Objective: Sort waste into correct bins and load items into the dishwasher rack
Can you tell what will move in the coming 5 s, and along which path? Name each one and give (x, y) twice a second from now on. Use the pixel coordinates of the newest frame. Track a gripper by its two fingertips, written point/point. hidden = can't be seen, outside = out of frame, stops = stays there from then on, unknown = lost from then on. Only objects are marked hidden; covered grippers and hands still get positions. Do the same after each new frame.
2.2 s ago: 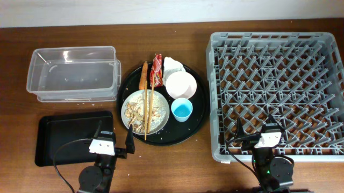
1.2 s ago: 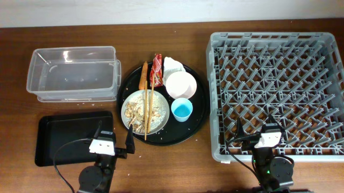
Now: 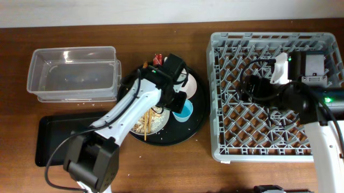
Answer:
blue cup: (182, 109) (179, 100) (180, 76) (215, 91) (258, 115) (276, 127) hidden hidden hidden (276, 128) hidden
pale pink bowl: (181, 85) (181, 85) (181, 85) (181, 85) (181, 85) (181, 85) (180, 86) (179, 89) (230, 79) (295, 65) (264, 81)
robot's left gripper: (170, 105)/(182, 108) (169, 99)/(169, 99) (176, 72)/(176, 72) (165, 71)/(178, 72) (162, 71)/(176, 71) (153, 71)/(174, 74) (115, 74)/(143, 71) (84, 83)/(116, 76) stops
robot's right gripper: (235, 90)/(261, 99) (234, 92)/(259, 100) (189, 84)/(197, 70) (257, 97)/(268, 102) (271, 118)/(294, 131) (254, 106)/(278, 116) (196, 89)/(210, 88) (193, 94)/(193, 94) (259, 68)/(259, 68) (295, 73)/(295, 73) (250, 81)/(262, 77)

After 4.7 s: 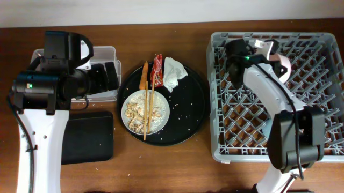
pale pink bowl: (279, 68) (255, 90) stops
wooden chopstick: (151, 103) (151, 103) (151, 103) (151, 103) (152, 103) (152, 90) (207, 86) (221, 86) stops
wooden chopstick: (146, 110) (146, 110) (146, 110) (146, 110) (146, 111) (150, 111) (157, 110) (158, 110) (161, 110) (211, 65) (222, 82)
robot's right gripper: (282, 74)/(282, 74) (235, 83)/(254, 77) (164, 82)/(177, 80) (151, 110)/(156, 109) (149, 107)/(154, 106) (155, 103)/(155, 103) (223, 81)/(225, 81) (154, 108)/(163, 106) (157, 115)/(162, 114) (210, 69)/(211, 69) (206, 78)/(221, 78)

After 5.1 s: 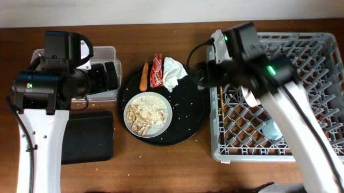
red wrapper: (156, 71) (156, 71) (156, 71) (156, 71) (156, 71) (150, 68) (101, 78) (90, 81) stops
crumpled white napkin: (174, 73) (174, 73) (174, 73) (174, 73) (174, 73) (174, 73) (174, 73) (140, 71) (99, 68) (97, 76) (100, 80)
robot's left gripper: (84, 84)/(116, 76) (84, 84)/(116, 76) (84, 84)/(116, 76) (100, 67)/(128, 60) (152, 77)/(165, 77) (157, 78)/(157, 78) (85, 73)/(98, 65) (167, 76)/(178, 79) (103, 53)/(103, 53) (104, 74)/(116, 72) (158, 118)/(168, 121)
robot's right gripper: (191, 77)/(217, 71) (246, 92)/(281, 87) (231, 123)/(257, 119) stops

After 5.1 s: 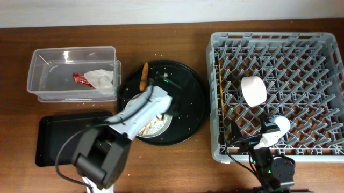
carrot: (144, 77) (128, 89) (106, 106) (92, 139) (89, 141) (89, 141) (89, 141) (90, 141) (90, 141) (90, 141) hidden
grey plate: (148, 115) (148, 115) (148, 115) (148, 115) (148, 115) (149, 113) (125, 116) (99, 120) (77, 121) (78, 111) (148, 84)
rice and food scraps: (146, 116) (146, 116) (146, 116) (146, 116) (146, 116) (147, 114) (121, 122) (94, 131) (70, 139) stops
robot's left gripper: (157, 108)/(168, 110) (141, 85)/(150, 85) (104, 91)/(111, 89) (91, 146)/(97, 137) (163, 121)/(176, 125) (170, 124)/(170, 124) (161, 104)/(161, 104) (109, 108)/(109, 108) (81, 112)/(81, 112) (74, 113)/(74, 113) (135, 60)/(135, 60)

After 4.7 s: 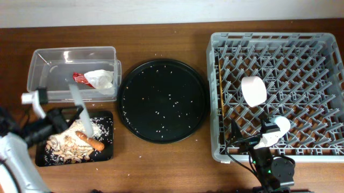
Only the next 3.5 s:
grey plate: (81, 110) (206, 62) (226, 75) (227, 78) (228, 81) stops
robot's left gripper: (81, 108)/(81, 108) (214, 54)/(214, 54) (225, 63)/(237, 66) (151, 84)/(176, 94) (86, 107)/(121, 114) (97, 120)/(127, 125) stops

